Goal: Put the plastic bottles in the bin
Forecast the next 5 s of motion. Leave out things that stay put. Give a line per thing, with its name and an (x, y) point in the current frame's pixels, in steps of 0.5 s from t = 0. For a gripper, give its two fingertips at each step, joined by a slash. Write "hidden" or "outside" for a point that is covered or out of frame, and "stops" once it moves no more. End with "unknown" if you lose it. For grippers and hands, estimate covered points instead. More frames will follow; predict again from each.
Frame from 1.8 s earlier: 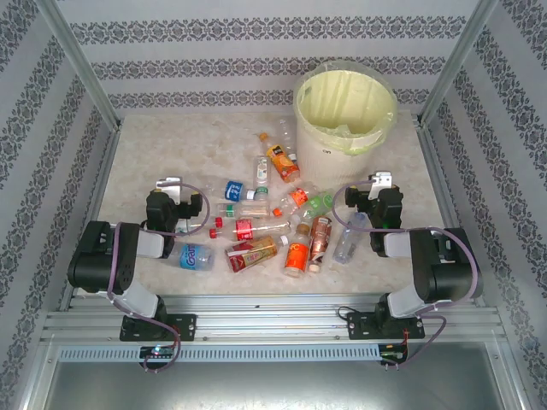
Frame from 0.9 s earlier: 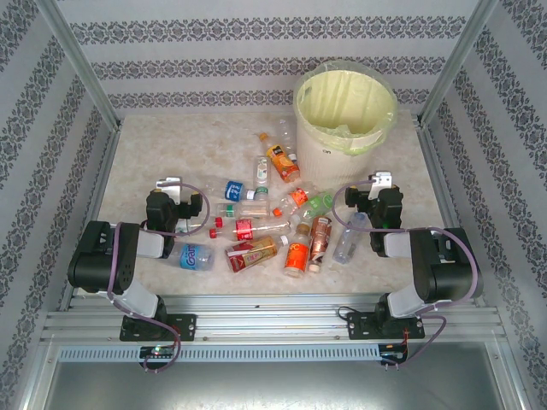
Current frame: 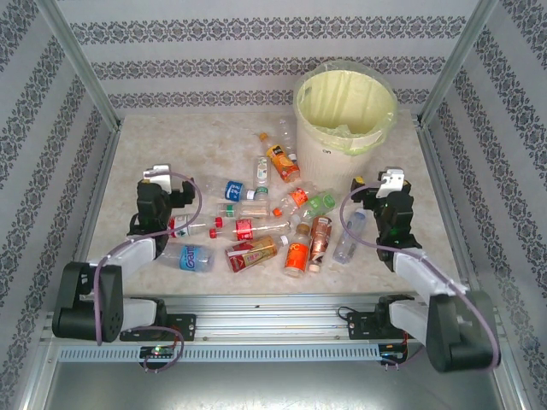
clear bluish water bottle: (350, 237) (350, 237) (350, 237) (350, 237) (350, 237) (350, 237) (349, 237) (348, 237) (349, 235) (354, 229) (361, 203)
robot's left gripper: (155, 179)/(186, 178) (194, 174)/(224, 174) (213, 197)/(241, 193) (245, 182)/(266, 181) (267, 189)/(287, 190) (266, 196)/(287, 192) (270, 194)/(288, 194) (278, 200)/(296, 204) (276, 203)/(295, 210) (271, 197)/(292, 206) (265, 189)/(287, 200)
robot's right gripper: (360, 177)/(392, 179) (366, 186)/(397, 196) (364, 217)/(393, 234) (357, 227)/(385, 243) (349, 234)/(373, 248) (343, 232)/(364, 244) (341, 230)/(360, 242) (340, 231)/(357, 242) (342, 232)/(356, 240) (347, 228)/(362, 236) (360, 213)/(374, 220)

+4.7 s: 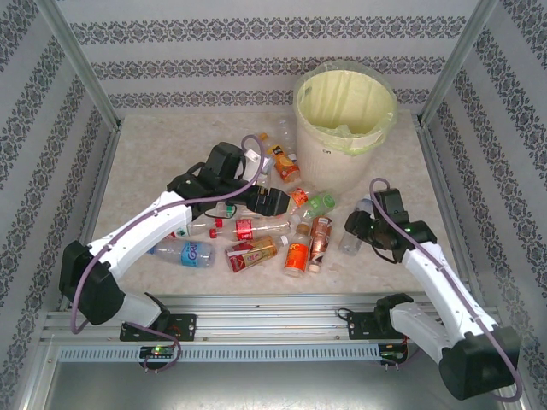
clear bluish water bottle: (356, 226) (364, 188) (371, 149) (373, 106) (360, 82) (344, 102) (341, 126) hidden hidden hidden hidden
robot's left gripper: (269, 193)/(290, 203) (264, 188)/(286, 200) (261, 186)/(283, 199) (256, 187)/(279, 201) (255, 188)/(277, 203) (255, 188)/(278, 203) (255, 189)/(278, 203) (255, 189)/(278, 203) (259, 191)/(280, 206) (265, 193)/(284, 208) (268, 198)/(288, 212)
robot's right gripper: (351, 224)/(365, 231) (368, 204)/(382, 211) (376, 176)/(391, 182) (364, 113)/(382, 117) (354, 85)/(370, 88) (338, 107)/(352, 110) (331, 120)/(352, 125) (335, 101)/(361, 107) (336, 111)/(366, 114) (331, 188)/(359, 193) (323, 224)/(349, 231)

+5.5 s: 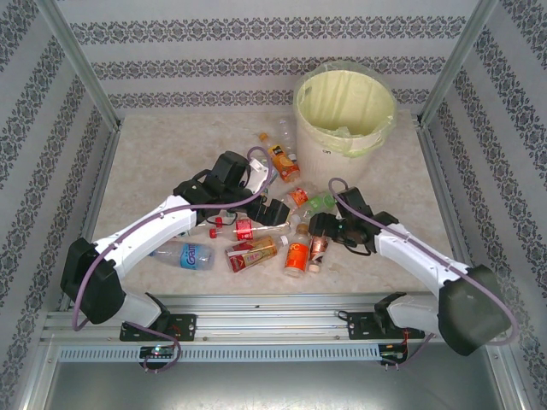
brown-label bottle: (319, 243) (319, 243) (320, 242) (328, 229) (332, 184) (336, 139) (340, 109) (344, 102) (341, 111) (336, 124) hidden
robot's left gripper: (267, 200)/(288, 214) (267, 200)/(288, 214) (267, 200)/(288, 214) (268, 199)/(288, 213) (266, 191)/(284, 209) (270, 172)/(284, 197) (270, 173)/(285, 198) (269, 171)/(284, 198) (269, 172)/(285, 198) (268, 174)/(285, 199) (258, 173)/(279, 195)
robot's right gripper: (314, 228)/(336, 235) (311, 232)/(331, 238) (312, 232)/(328, 238) (322, 223)/(338, 227) (329, 186)/(346, 189) (335, 130)/(356, 133) (339, 83)/(361, 85) (343, 83)/(361, 87) (335, 107)/(351, 111) (330, 121)/(351, 127) (334, 103)/(361, 112)

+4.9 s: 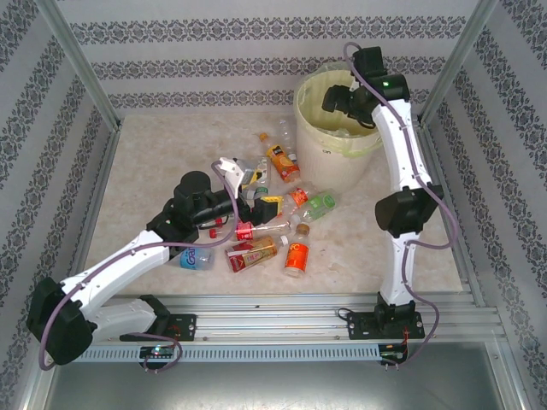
orange-label bottle with gold cap: (297, 252) (297, 252) (297, 252) (297, 252) (297, 252) (297, 252) (298, 252) (304, 246) (318, 221) (329, 174) (352, 113)
robot's left gripper: (262, 175)/(282, 198) (232, 185)/(260, 196) (224, 223)/(252, 229) (230, 238)/(258, 243) (238, 241)/(264, 248) (239, 240)/(265, 246) (239, 238)/(265, 244) (243, 236)/(268, 243) (247, 229)/(271, 235) (250, 228)/(273, 233) (253, 227)/(275, 233)
robot's right gripper: (331, 105)/(357, 114) (345, 113)/(374, 119) (322, 210)/(348, 212) (311, 243)/(333, 250) (302, 250)/(322, 259) (289, 257)/(310, 265) (288, 255)/(306, 262) (298, 253)/(312, 258) (314, 229)/(329, 231) (319, 189)/(336, 186) (345, 123)/(363, 124)

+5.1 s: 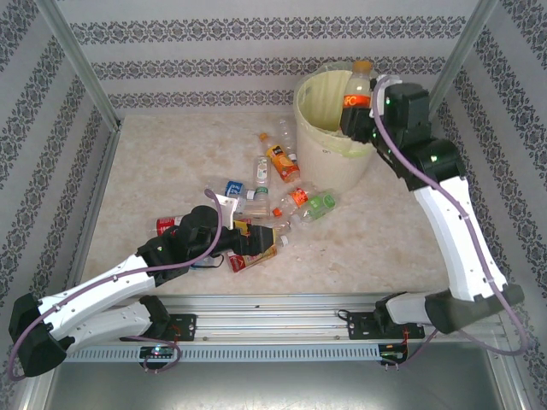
orange-label bottle with gold cap: (356, 101) (346, 94) (341, 94) hidden hidden hidden hidden hidden hidden hidden hidden
robot's left gripper: (253, 227)/(275, 233) (254, 227)/(276, 232) (254, 227)/(275, 233) (254, 227)/(275, 233) (250, 229)/(273, 235) (241, 233)/(266, 244) (236, 241)/(262, 258) (233, 246)/(257, 267) (234, 251)/(256, 273) (235, 255)/(257, 277) (230, 251)/(253, 273)
robot's right gripper: (348, 114)/(366, 115) (340, 95)/(355, 97) (336, 109)/(351, 112) (331, 123)/(349, 126) (331, 109)/(360, 115) (340, 138)/(372, 142) (329, 209)/(355, 212) (328, 220)/(352, 224) stops

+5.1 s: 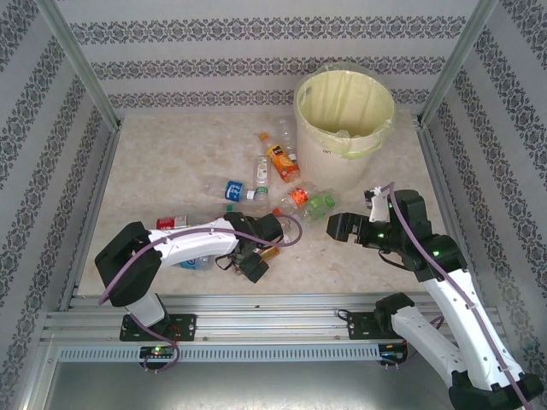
red and gold bottle: (260, 255) (275, 249) (291, 243) (318, 232) (321, 231) (333, 210) (351, 158) (366, 100) (356, 85) (341, 103) (333, 110)
robot's left gripper: (231, 252)/(253, 273) (238, 261)/(255, 275) (270, 258)/(286, 266) (304, 253)/(314, 257) (307, 253)/(318, 256) (300, 224)/(316, 233) (294, 199)/(312, 209) (267, 199)/(291, 212) (253, 201)/(279, 215) stops
robot's right gripper: (328, 224)/(352, 229) (327, 225)/(351, 231) (321, 222)/(339, 228) (310, 219)/(324, 225) (311, 219)/(320, 222) (323, 200)/(335, 201) (344, 144)/(364, 144) (358, 79)/(382, 82) (349, 69)/(371, 72) (330, 97)/(349, 101) (321, 110)/(344, 116)

